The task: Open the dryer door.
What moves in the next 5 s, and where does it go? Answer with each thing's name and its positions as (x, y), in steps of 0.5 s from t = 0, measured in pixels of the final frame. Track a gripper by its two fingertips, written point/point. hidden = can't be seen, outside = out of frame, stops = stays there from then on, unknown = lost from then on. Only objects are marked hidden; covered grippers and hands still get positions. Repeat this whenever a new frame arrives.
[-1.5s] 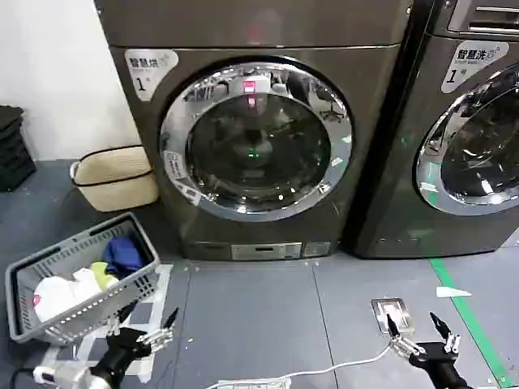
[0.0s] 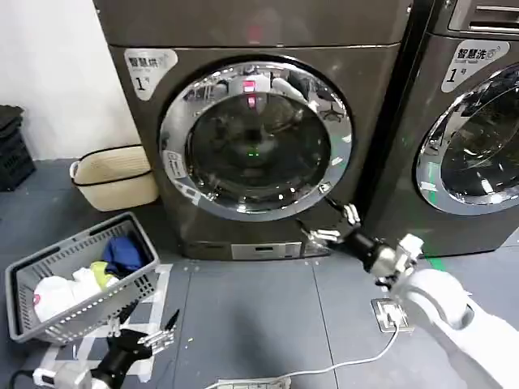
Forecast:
round chrome and glass dryer door: (256, 140) (256, 140) (256, 140) (256, 140) (256, 140) (256, 140) (256, 140) (256, 140) (253, 143) (250, 147) (246, 158)
left gripper: (138, 301)/(179, 309) (138, 302)/(179, 310) (137, 304)/(178, 311) (137, 305)/(178, 312) (137, 305)/(178, 312) (137, 304)/(178, 312) (137, 304)/(178, 311) (137, 303)/(178, 311) (131, 299)/(172, 305) (124, 293)/(164, 300) (109, 274)/(149, 284)
right gripper: (296, 219)/(325, 196) (266, 207)/(297, 183) (237, 194)/(269, 169) (216, 185)/(249, 161) (203, 177)/(235, 155) (187, 175)/(218, 154) (169, 178)/(200, 156) (154, 180)/(184, 157) (150, 192)/(180, 165) (148, 206)/(176, 174) (152, 234)/(178, 191)

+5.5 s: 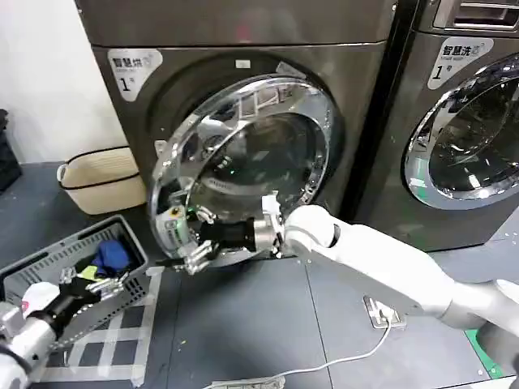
round chrome and glass dryer door: (242, 170) (253, 185) (268, 199) (279, 203) (289, 207) (312, 214) (353, 226) (396, 230) (427, 215) (443, 182) (448, 178)
left gripper: (93, 255)/(134, 268) (102, 240)/(140, 247) (132, 216)/(161, 236) (178, 217)/(200, 248) (223, 218)/(238, 260) (264, 217)/(278, 261) (296, 212)/(314, 248) (324, 204)/(342, 238) (347, 196)/(368, 229) (368, 192)/(390, 225) (364, 195)/(387, 226)
right gripper: (156, 263)/(181, 208) (184, 297)/(200, 235) (221, 327)/(225, 254) (283, 301)/(294, 243) (346, 275)/(362, 231) (383, 259)/(404, 224) outside outside outside outside outside

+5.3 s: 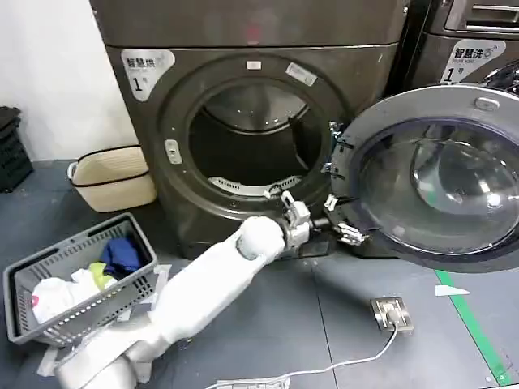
left gripper: (358, 198)/(381, 229) (285, 207)/(312, 232) (199, 230)/(230, 249) (124, 228)/(157, 230) (94, 232)/(123, 217) (65, 246)/(95, 230) (56, 273)/(87, 249) (50, 272)/(81, 245) (44, 267)/(75, 239) (41, 266)/(71, 238) (37, 264)/(67, 236)

